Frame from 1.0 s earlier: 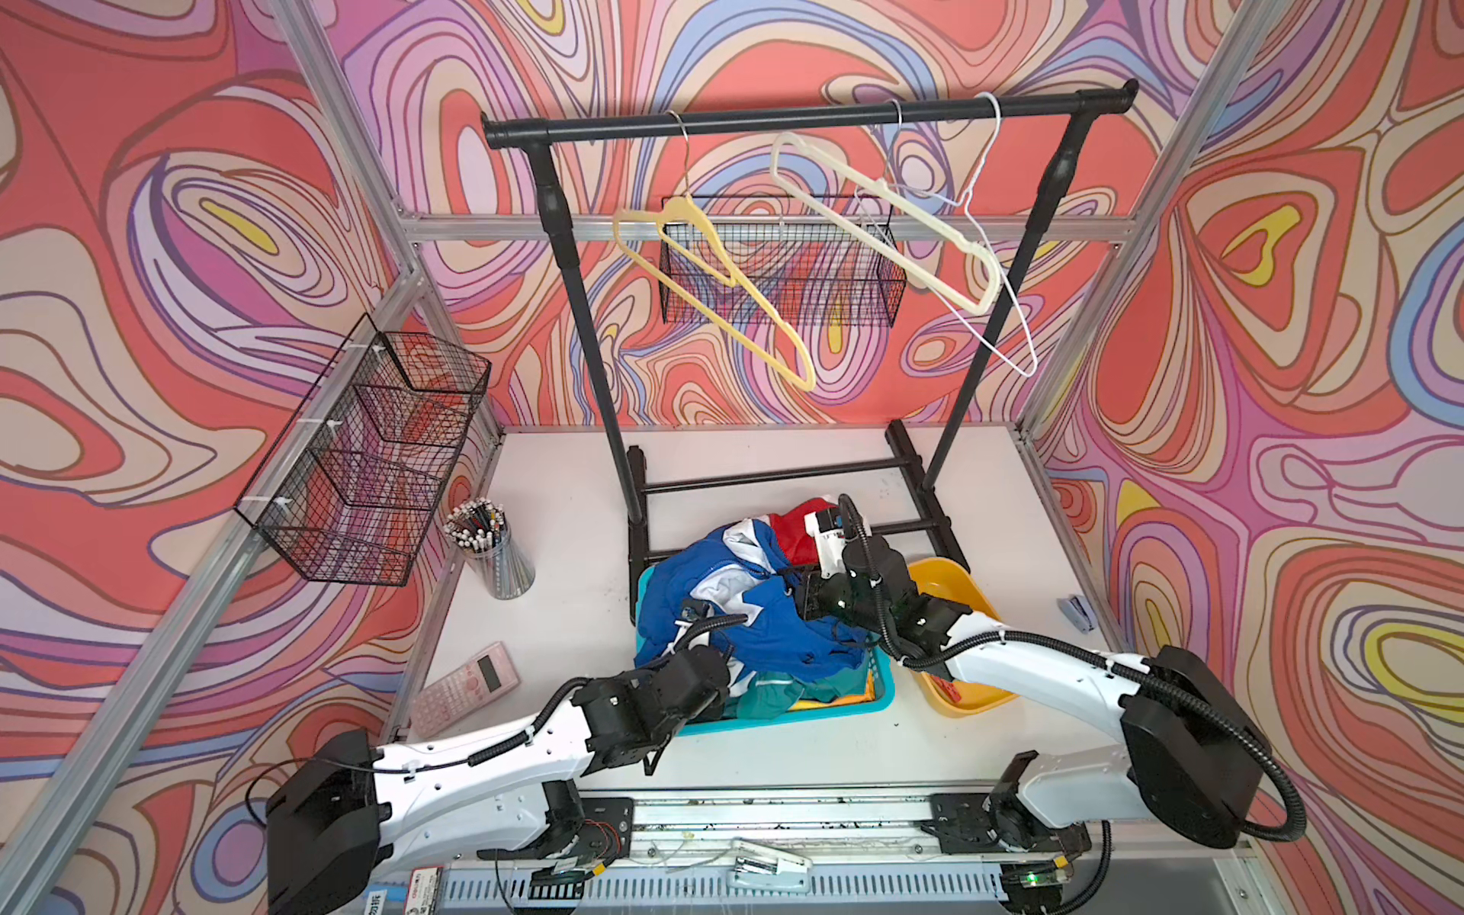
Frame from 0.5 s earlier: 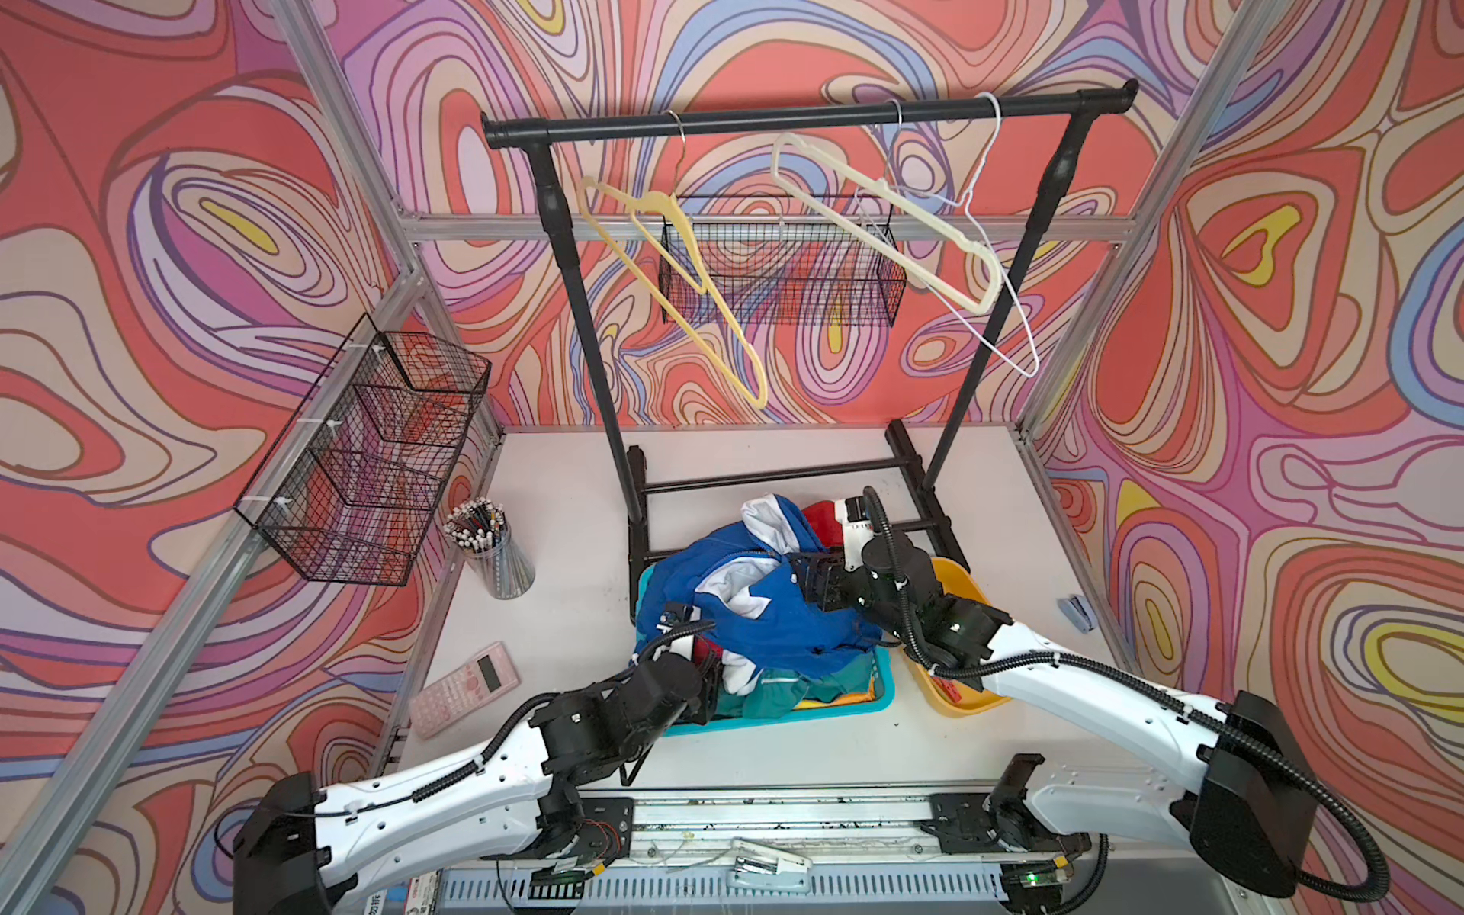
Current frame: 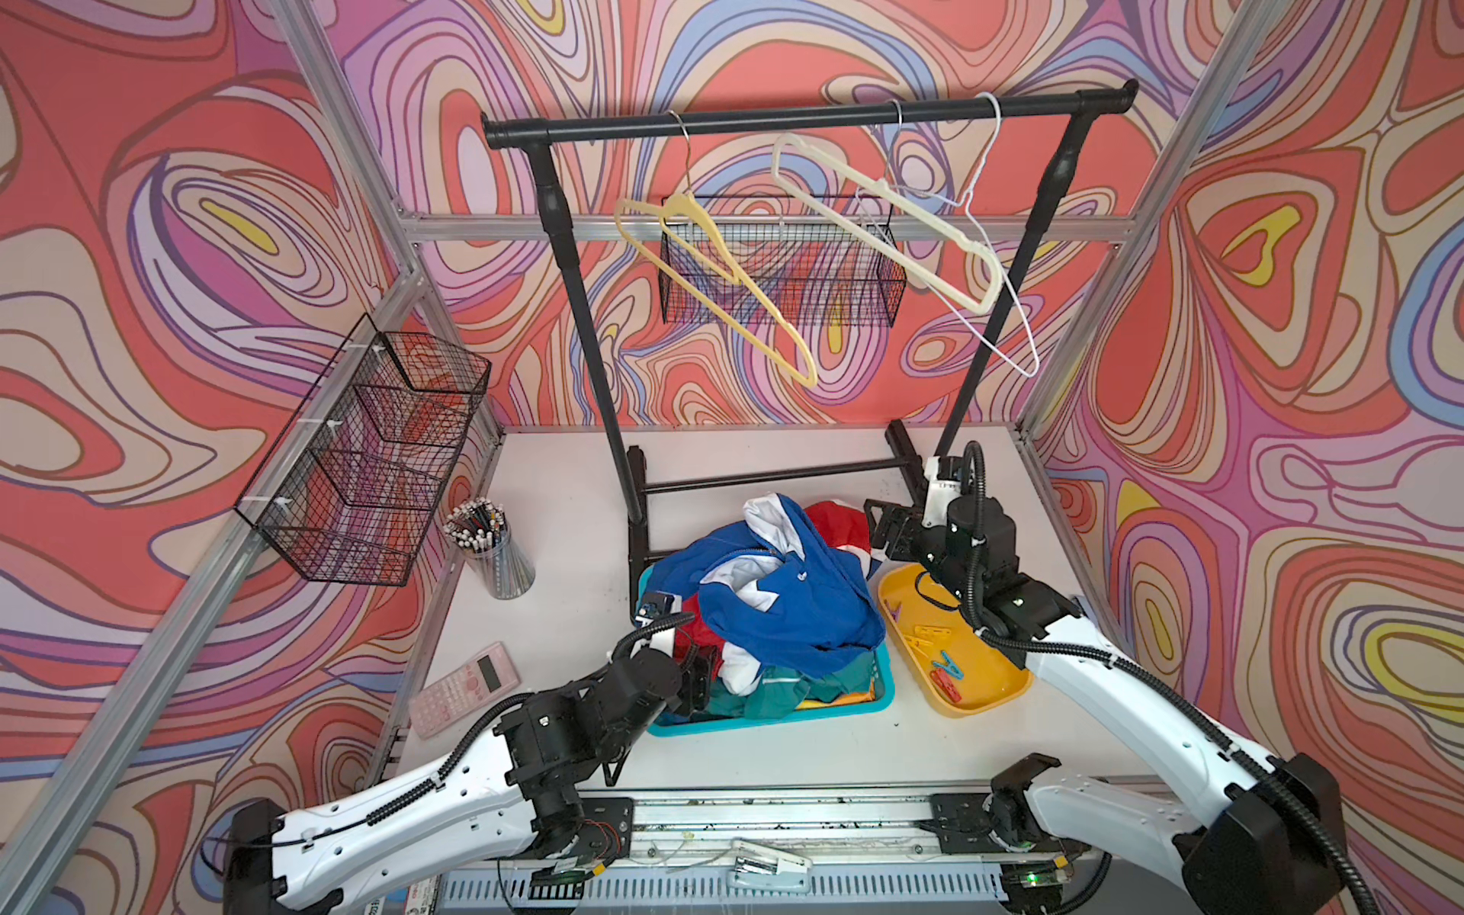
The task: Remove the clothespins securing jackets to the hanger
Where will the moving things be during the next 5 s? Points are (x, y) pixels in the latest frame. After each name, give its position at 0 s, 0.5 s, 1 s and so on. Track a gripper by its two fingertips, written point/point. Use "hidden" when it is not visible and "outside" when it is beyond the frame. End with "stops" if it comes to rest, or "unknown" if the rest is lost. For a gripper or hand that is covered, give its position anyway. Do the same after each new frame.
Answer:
blue, red and white jacket: (766, 592) (766, 592) (766, 592) (765, 592) (758, 592) (744, 607) stops
robot's left gripper: (666, 636)/(714, 649) (628, 619)/(691, 631) (617, 617)/(682, 628) (611, 617)/(677, 627) (594, 615)/(662, 620) (588, 618)/(655, 620) (586, 622)/(654, 622) (573, 624)/(641, 618) (550, 619)/(620, 606) (562, 610)/(629, 596) (553, 607)/(621, 593)
robot's right gripper: (864, 504)/(907, 509) (880, 504)/(915, 522) (859, 507)/(880, 529) (853, 525)/(857, 530) (817, 523)/(817, 523) (739, 613)/(739, 613) (735, 647)/(735, 647) (724, 644)/(740, 642) (725, 639)/(764, 623) (738, 625)/(782, 605) (764, 597)/(816, 572)

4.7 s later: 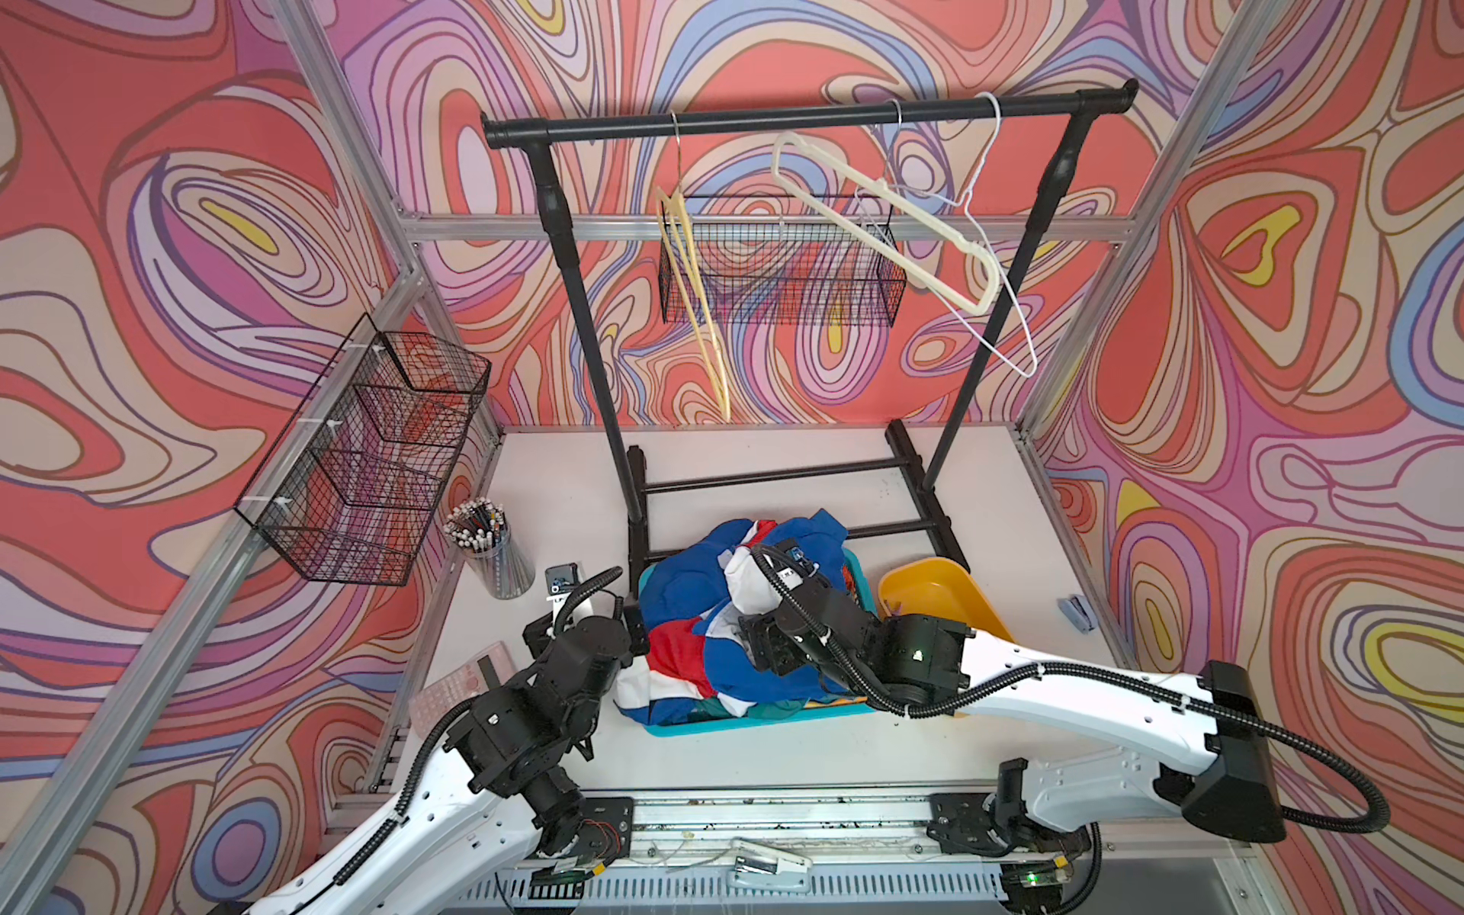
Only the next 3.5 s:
robot's left gripper: (564, 609)/(631, 597) (545, 604)/(612, 587) (529, 594)/(593, 572) (535, 574)/(596, 558) (546, 555)/(606, 543) (548, 550)/(608, 543) (556, 569)/(612, 566) (553, 553)/(610, 548)
robot's right gripper: (741, 621)/(785, 599) (798, 587)/(855, 558) (899, 542)/(963, 535) (905, 548)/(959, 544) (912, 535)/(966, 534) stops

